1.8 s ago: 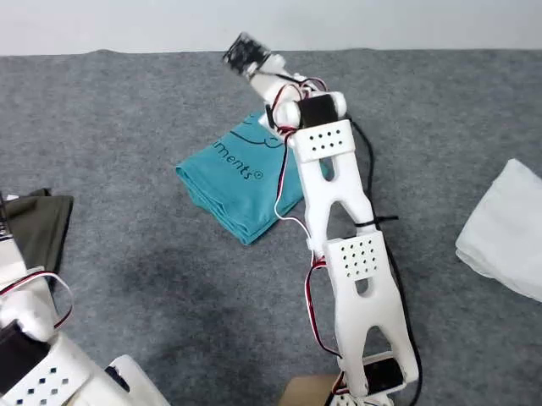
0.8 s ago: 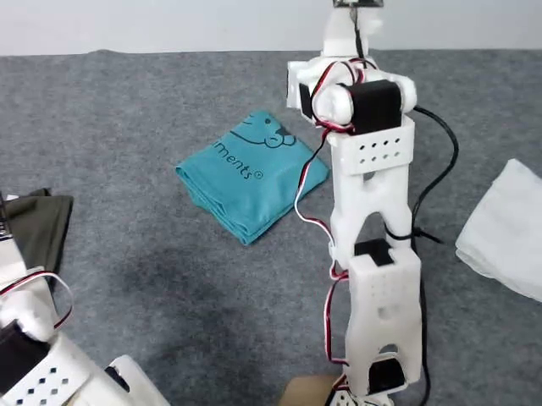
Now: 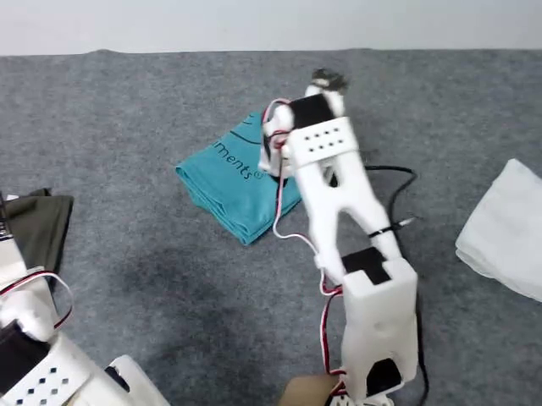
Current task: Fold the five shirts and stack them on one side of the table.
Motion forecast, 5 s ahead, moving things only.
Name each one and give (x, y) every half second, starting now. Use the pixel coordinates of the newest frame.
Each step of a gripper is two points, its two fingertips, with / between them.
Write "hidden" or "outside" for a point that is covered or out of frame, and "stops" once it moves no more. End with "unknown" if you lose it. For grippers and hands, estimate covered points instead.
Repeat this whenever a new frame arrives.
teal folded shirt: (252, 177) (252, 177) (252, 177) (248, 172) (244, 170) (266, 171) (323, 177) (381, 182) (411, 183) (454, 185) (478, 181)
right gripper: (275, 175)/(311, 181) (248, 185)/(285, 196) (250, 192)/(284, 202) (253, 188)/(268, 194) (260, 183)/(269, 186) (289, 179)/(298, 181) (349, 176)/(358, 178) (408, 172)/(417, 175) (439, 171)/(448, 173) (478, 172)/(487, 175) (497, 167)/(507, 170)

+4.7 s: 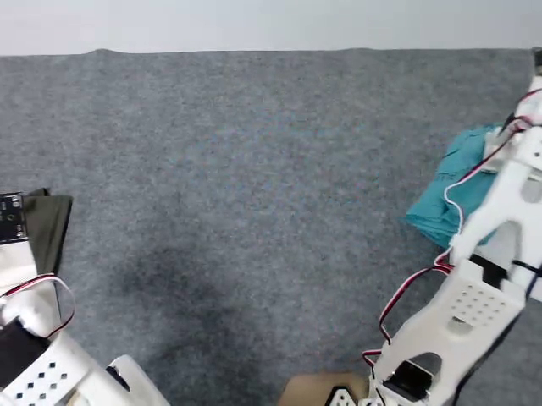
teal folded shirt: (478, 187) (478, 178) (478, 168) (484, 149) (495, 178) (507, 217) (515, 225) (517, 227) (513, 228) stops
right gripper: (500, 173)/(509, 176) (496, 163)/(505, 165) (492, 153)/(501, 155) (498, 136)/(507, 138) (515, 165)/(524, 168) outside outside outside outside (488, 207)/(514, 222) (491, 199)/(519, 211)

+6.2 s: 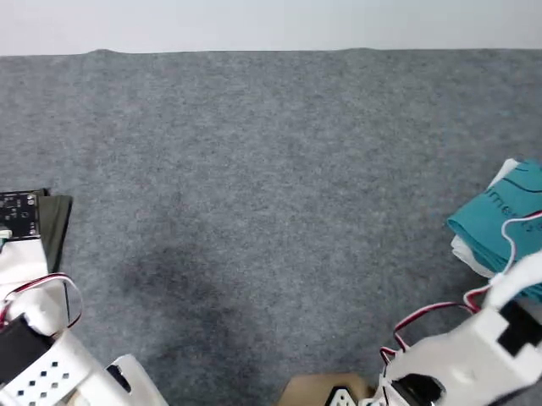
dark olive shirt: (27, 243) (27, 243) (27, 243) (27, 243) (27, 243) (27, 243) (27, 243) (28, 236) (56, 176) (102, 163) (150, 201)
left gripper: (34, 287)/(22, 288) (34, 287)/(22, 288) (34, 287)/(22, 288) (37, 271)/(24, 273) (36, 239)/(17, 241) (31, 206)/(4, 206) (47, 223)/(31, 221) (43, 203)/(33, 201) (73, 113)/(63, 112) (98, 93)/(82, 91) (100, 138)/(74, 134)
right gripper: outside (500, 256)/(526, 269) (479, 284)/(501, 294) (465, 304)/(483, 311) stops

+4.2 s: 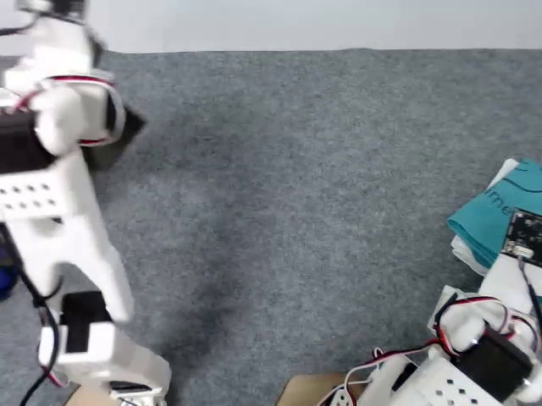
dark olive shirt: (74, 140) (122, 178) (170, 216) (189, 232) (189, 232) (189, 232) (189, 232) (189, 232) (189, 232) (189, 232) (203, 225)
left gripper: (97, 65)/(87, 65) (99, 111)/(79, 108) (100, 157)/(71, 152) (50, 206)/(24, 205) (18, 249)/(0, 251) (23, 257)/(0, 261) (28, 260)/(0, 263) (28, 260)/(0, 263) (28, 259)/(0, 263) (28, 258)/(0, 262) (61, 228)/(28, 231)
right gripper: (465, 304)/(482, 312) (464, 304)/(481, 312) (463, 304)/(480, 311) (420, 272)/(440, 273) (342, 218)/(363, 202) (292, 201)/(312, 179) (276, 198)/(295, 181) (282, 198)/(295, 187) (286, 194)/(295, 188) (286, 184)/(295, 179) (314, 154)/(321, 149)

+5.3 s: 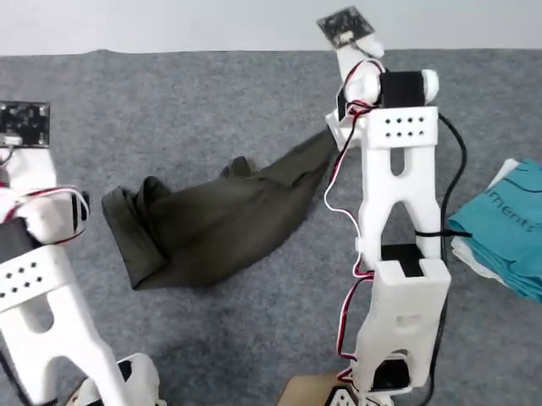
dark olive shirt: (214, 220) (214, 221) (214, 222) (214, 222) (216, 216) (219, 184) (215, 139) (228, 146) (242, 154) (255, 175) (271, 252)
left gripper: (86, 206)/(49, 208) (135, 186)/(100, 180) (149, 188)/(119, 180) (163, 193)/(139, 184) (153, 183)/(144, 178) (127, 126)/(119, 123) (95, 58)/(85, 56) outside outside outside outside
right gripper: (335, 133)/(341, 128) (329, 140)/(335, 134) (328, 144)/(335, 139) (328, 144)/(335, 139) (329, 142)/(336, 137) (346, 122)/(353, 116) (393, 74)/(402, 68) outside outside outside outside

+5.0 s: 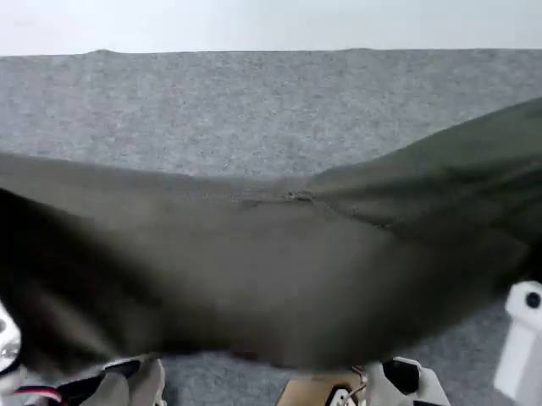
dark olive shirt: (271, 252) (254, 260) (236, 268) stops
left gripper: outside outside (112, 178)/(102, 175) (106, 200)/(96, 196) (109, 229)/(99, 226) (113, 244)/(103, 241) (116, 248)/(106, 246) stops
right gripper: outside outside (420, 79)/(451, 79) (400, 135)/(427, 118) (327, 174)/(349, 157) (232, 173)/(250, 153) (191, 202)/(204, 180) (177, 210)/(183, 195) (201, 199)/(206, 190) (240, 183)/(245, 175) (222, 190)/(227, 182)

